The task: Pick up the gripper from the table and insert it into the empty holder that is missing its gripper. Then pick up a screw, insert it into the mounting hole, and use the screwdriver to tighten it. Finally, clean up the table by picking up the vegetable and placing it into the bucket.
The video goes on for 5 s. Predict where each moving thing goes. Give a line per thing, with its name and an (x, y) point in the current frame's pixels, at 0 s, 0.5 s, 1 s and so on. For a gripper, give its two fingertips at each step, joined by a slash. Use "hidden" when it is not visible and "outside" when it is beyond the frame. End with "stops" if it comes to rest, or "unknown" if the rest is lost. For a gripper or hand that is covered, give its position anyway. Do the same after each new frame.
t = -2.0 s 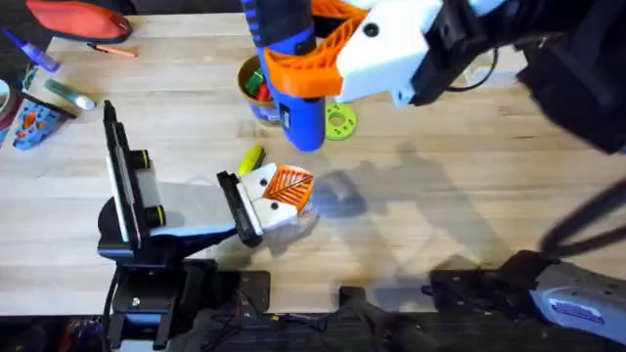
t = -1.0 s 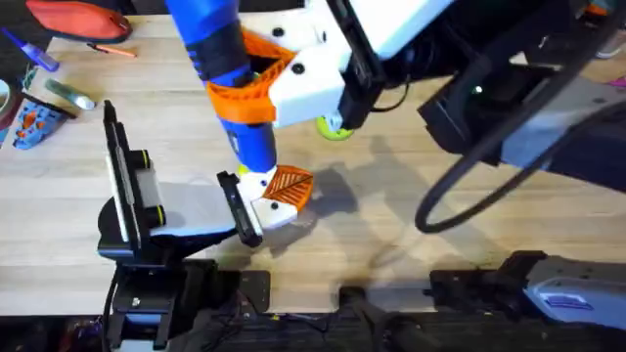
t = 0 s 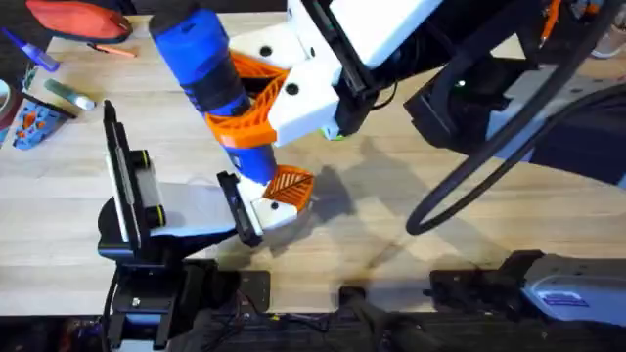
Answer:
blue electric screwdriver: (217, 95) (216, 97) (214, 99) (210, 103) (211, 107) (214, 112) (216, 116) (214, 116) (208, 82) (216, 59) (290, 51)
right gripper: (205, 116)/(217, 64) (204, 119)/(216, 65) (203, 123)/(214, 66) (200, 130)/(211, 71) (201, 133)/(211, 73) (203, 138)/(213, 77) (204, 141)/(214, 81) (204, 140)/(212, 79) (189, 104)/(202, 43) (192, 73)/(207, 17) (267, 31)/(280, 6)

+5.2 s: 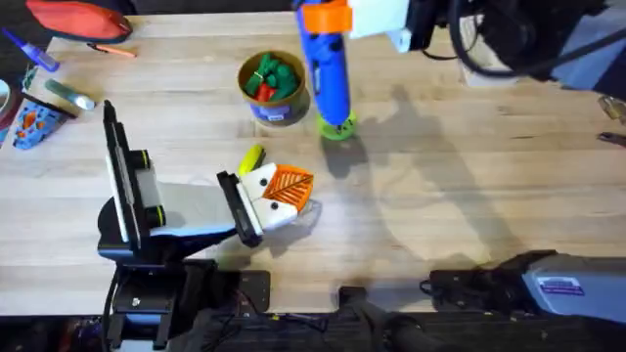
blue electric screwdriver: (326, 46) (350, 63) (429, 69) (441, 116) (435, 117) stops
left gripper: (312, 173)/(313, 176) (312, 173)/(313, 176) (312, 173)/(313, 176) (312, 173)/(313, 176) (312, 173)/(313, 176) (312, 173)/(313, 177) (305, 161)/(321, 192) (285, 133)/(321, 184) (258, 99)/(308, 144) (247, 103)/(295, 140) (243, 122)/(282, 149)
right gripper: (302, 12)/(314, 1) (330, 51)/(341, 39) (401, 78)/(417, 52) (421, 129)/(423, 108) (422, 129)/(424, 107) (421, 136)/(424, 101) (418, 129)/(421, 93) (423, 106)/(425, 75) (437, 73)/(436, 51) (448, 81)/(466, 55) (458, 103)/(503, 68)

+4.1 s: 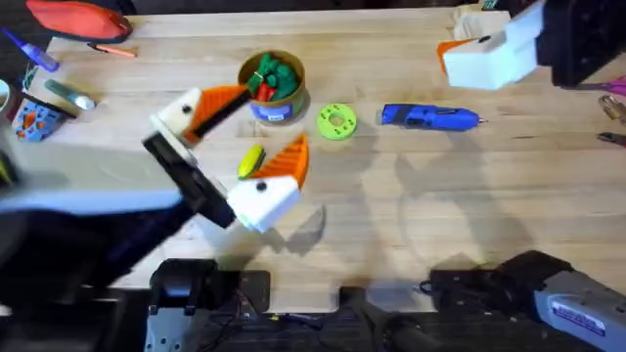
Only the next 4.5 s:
yellow toy corn: (251, 162) (251, 162) (251, 162) (251, 162) (251, 163) (249, 157) (245, 123) (240, 89) (250, 74) (268, 72)
left gripper: (250, 90)/(304, 133) (246, 108)/(291, 142) (242, 126)/(279, 151) (238, 145)/(266, 160) (239, 153)/(269, 169) (239, 154)/(269, 169) (236, 121)/(261, 134) (234, 88)/(253, 98) (244, 73)/(260, 81) (261, 69)/(279, 75)
right gripper: (441, 65)/(439, 45) (451, 87)/(476, 58) (461, 109)/(512, 72) (471, 131)/(549, 85) stops

